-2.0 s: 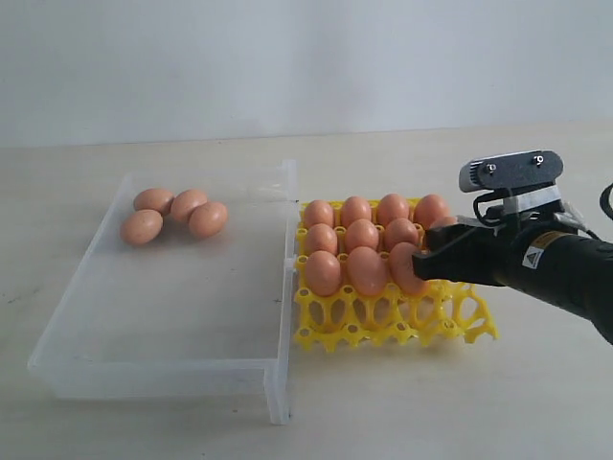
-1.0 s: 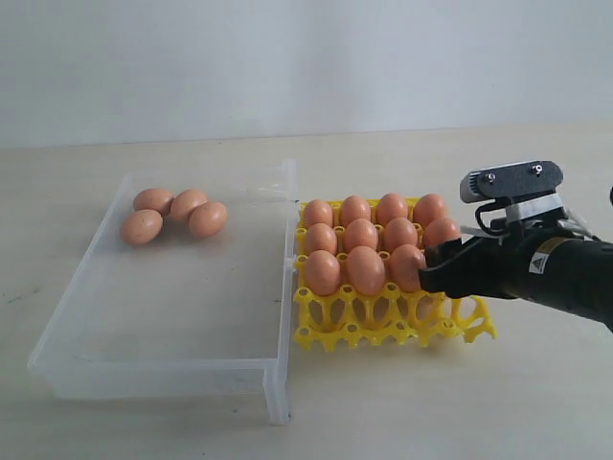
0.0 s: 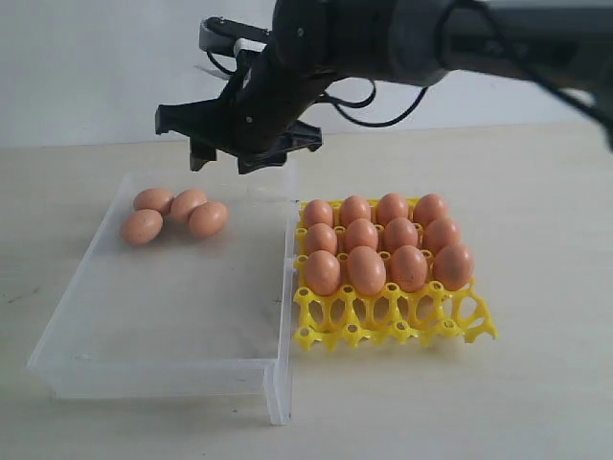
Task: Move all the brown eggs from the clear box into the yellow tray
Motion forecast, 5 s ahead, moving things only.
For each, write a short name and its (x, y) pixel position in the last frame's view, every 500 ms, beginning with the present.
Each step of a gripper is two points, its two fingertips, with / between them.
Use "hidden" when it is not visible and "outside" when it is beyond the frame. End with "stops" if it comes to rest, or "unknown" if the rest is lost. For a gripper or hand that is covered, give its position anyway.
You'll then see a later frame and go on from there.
brown egg: (208, 219) (208, 219) (209, 220) (223, 221) (256, 223) (295, 234) (329, 284) (330, 291) (332, 303) stops
robot's right gripper: (193, 164)/(241, 168) (188, 195)/(233, 214) (192, 198)/(233, 218) (199, 187)/(234, 200) (194, 172)/(235, 162) (269, 250)/(306, 221) (306, 297)/(342, 269) (306, 305)/(342, 281) (310, 315)/(355, 288) (232, 204)/(285, 192) (179, 220)/(186, 174)

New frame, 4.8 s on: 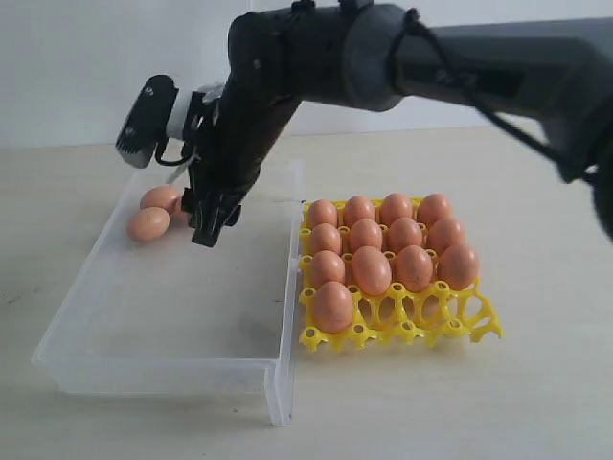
brown egg: (196, 205) hidden hidden (194, 205) hidden hidden hidden (389, 278) (377, 286) (376, 296) (373, 303)
robot's right gripper: (198, 227)/(211, 182) (177, 234)/(183, 191) (190, 226)/(194, 185) (202, 225)/(207, 187) (200, 227)/(208, 191) (185, 203)/(216, 174) (303, 207)/(346, 185) (368, 284)/(412, 272) (358, 295)/(399, 286) (354, 304)/(395, 295) (353, 310)/(399, 301)

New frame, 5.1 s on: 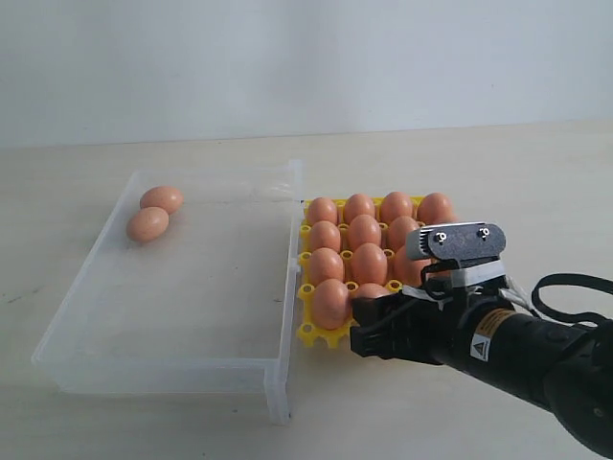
brown egg: (147, 225) (147, 225) (147, 225) (147, 225) (147, 225) (147, 225) (154, 220) (184, 193) (287, 200) (416, 249) (419, 279)
robot's right gripper: (353, 309)/(399, 300) (362, 254)/(410, 247) (198, 130)/(255, 141) (135, 175)/(177, 202) (137, 200)/(173, 226) (143, 203)/(178, 229) (140, 206)/(172, 231) (133, 198)/(169, 209) (301, 172)/(341, 165) (400, 267)/(439, 251) (401, 288)/(439, 273)

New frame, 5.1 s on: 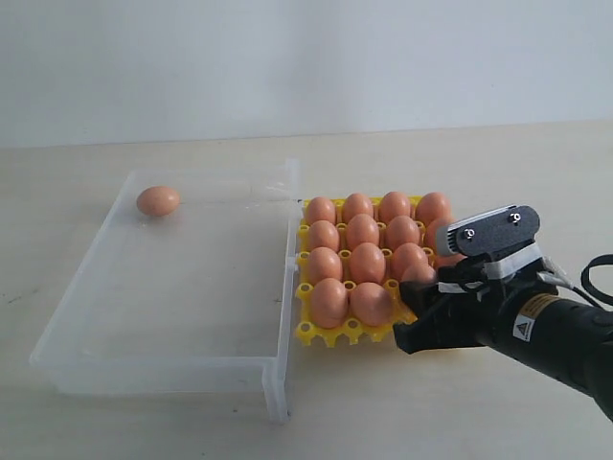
brown egg: (420, 286) (419, 290) (419, 295) (419, 300) hidden hidden hidden hidden hidden hidden hidden
robot's right gripper: (402, 291)/(439, 276) (397, 296)/(437, 279) (410, 287)/(451, 269) (244, 187)/(266, 153) (140, 221)/(152, 174) (145, 221)/(156, 178) (160, 215)/(170, 173) (153, 214)/(169, 174) (151, 225)/(167, 186) (151, 223)/(166, 190) (136, 186)/(163, 159)

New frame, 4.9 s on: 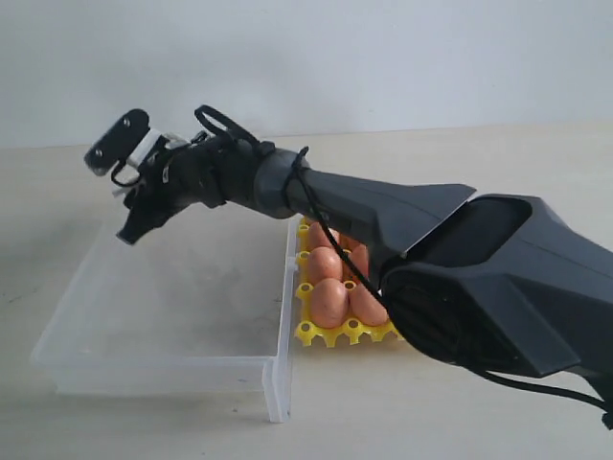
brown egg: hidden (182, 155) (414, 179) (444, 232) (464, 268) (466, 276) (466, 297) stops
robot's right gripper: (139, 207)/(162, 178) (174, 173)/(207, 142) (389, 193)/(434, 182) (437, 260)/(481, 254) (442, 281)/(484, 276) (445, 282)/(487, 277) (440, 282)/(494, 272) (562, 171)/(563, 171) outside outside outside

